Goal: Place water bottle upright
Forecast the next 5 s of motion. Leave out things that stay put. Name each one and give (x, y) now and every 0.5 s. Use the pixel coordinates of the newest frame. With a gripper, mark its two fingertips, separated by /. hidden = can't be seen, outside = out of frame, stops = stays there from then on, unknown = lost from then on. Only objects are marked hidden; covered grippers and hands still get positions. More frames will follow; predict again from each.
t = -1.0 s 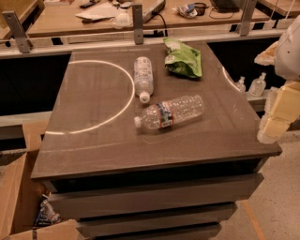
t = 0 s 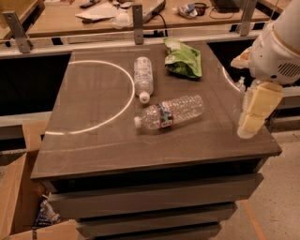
clear water bottle with red-edged label: (171, 113) (171, 113) (171, 113) (171, 113) (171, 113) (171, 113) (171, 113) (172, 113) (173, 114) (175, 103) (174, 93)
robot gripper with yellow fingers: (244, 136)/(232, 64) (225, 132)/(208, 68) (206, 131)/(185, 70) (190, 130)/(167, 73) (182, 132)/(158, 77) (178, 135)/(154, 84) (173, 138)/(151, 94) (167, 134)/(154, 105) (166, 130)/(158, 107) (167, 117)/(161, 93) (164, 103)/(162, 79)

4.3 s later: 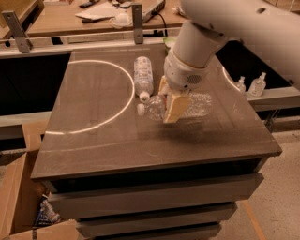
clear water bottle with red-edged label: (176, 106) (175, 96) (173, 86) (172, 79) (170, 78) (168, 82) (168, 86) (169, 88) (170, 88) (172, 88) (173, 87)
robot gripper with yellow fingers: (168, 121)/(161, 97) (165, 108)/(162, 84) (162, 95)/(163, 71) (159, 85)/(163, 61) (158, 84)/(164, 62) (157, 87)/(164, 67) (157, 90)/(164, 70) (159, 94)/(166, 71) (162, 101)/(169, 68) (165, 109)/(173, 64) (173, 115)/(179, 63)

